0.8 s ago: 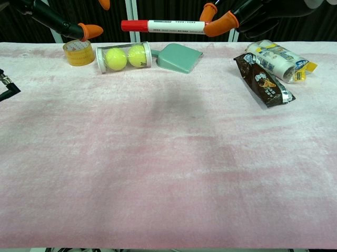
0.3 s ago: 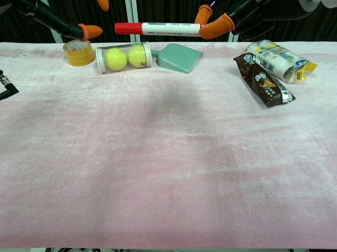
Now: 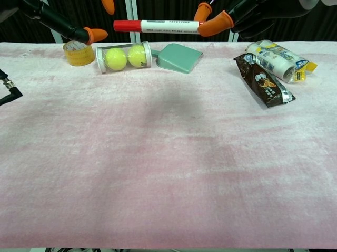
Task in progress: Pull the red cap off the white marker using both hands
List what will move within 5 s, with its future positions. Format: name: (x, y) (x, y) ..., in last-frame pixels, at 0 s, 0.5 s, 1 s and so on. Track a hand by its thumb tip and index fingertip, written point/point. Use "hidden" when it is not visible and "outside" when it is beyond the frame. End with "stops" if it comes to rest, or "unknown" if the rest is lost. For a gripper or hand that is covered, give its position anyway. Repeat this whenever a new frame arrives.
white marker: (171, 27) (168, 27) (167, 27) (168, 28) (176, 31) (199, 35) (222, 60) (229, 88) (230, 99) (234, 113) (230, 132)
red marker cap: (127, 26) (124, 26) (122, 25) (123, 25) (121, 29) (101, 28) (81, 55) (85, 95) (94, 111) stops
left robot hand: (106, 34)/(112, 14) (115, 33)/(118, 15) (118, 33)/(118, 17) (119, 33)/(119, 19) (116, 35)/(116, 22) (97, 34)/(95, 21) (77, 60)/(76, 50) (75, 105)/(78, 75) (68, 99)/(71, 44) (41, 57)/(38, 0) (23, 41)/(15, 0)
right robot hand: (200, 30)/(197, 23) (198, 31)/(195, 23) (196, 31)/(193, 23) (197, 31)/(195, 24) (206, 34)/(203, 26) (229, 38)/(225, 31) (250, 64)/(247, 57) (254, 92)/(251, 84) (252, 103)/(250, 96) (252, 117)/(250, 109) (250, 135)/(242, 101)

